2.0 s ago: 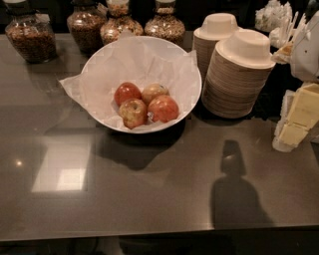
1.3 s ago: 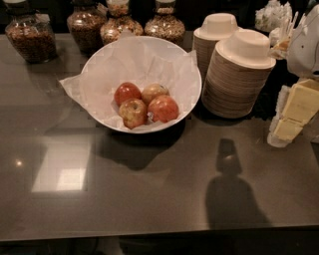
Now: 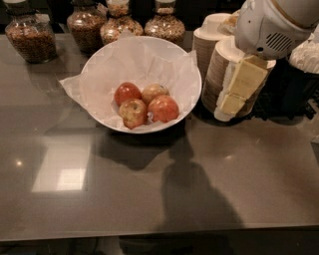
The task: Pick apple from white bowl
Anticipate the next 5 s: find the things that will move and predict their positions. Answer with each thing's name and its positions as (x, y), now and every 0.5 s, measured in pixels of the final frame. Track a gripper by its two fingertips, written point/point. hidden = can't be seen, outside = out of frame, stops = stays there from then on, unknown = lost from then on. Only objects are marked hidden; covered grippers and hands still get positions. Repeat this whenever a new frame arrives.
robot gripper with yellow fingers: (221, 118)/(219, 29) (198, 108)/(197, 28) (185, 99)/(186, 40) (183, 103)/(186, 51) (179, 109)/(183, 63) (175, 111)/(181, 68) (170, 115)/(179, 73) (166, 118)/(176, 75) (167, 113)/(176, 71) (168, 107)/(178, 67) (171, 105)/(181, 65)

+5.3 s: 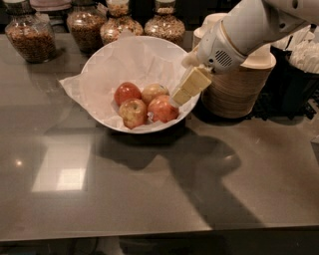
robot gripper with yellow fingers: (173, 104)/(183, 63) (170, 107)/(178, 67) (163, 110)/(170, 73) (160, 114)/(167, 78) (157, 118)/(164, 83) (154, 121)/(162, 86) (155, 123)/(162, 88) (158, 123)/(165, 91) (159, 124)/(166, 93) (156, 124)/(164, 95) (156, 124)/(164, 97)

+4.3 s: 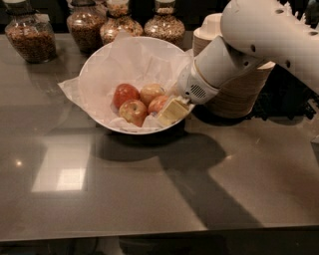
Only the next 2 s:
large red apple with sticker: (163, 109) (163, 109) (163, 106) (165, 96) (169, 77)
robot gripper with yellow fingers: (156, 125)/(164, 95) (156, 124)/(164, 96) (157, 120)/(164, 94) (161, 110)/(165, 85) (169, 91)/(168, 67)

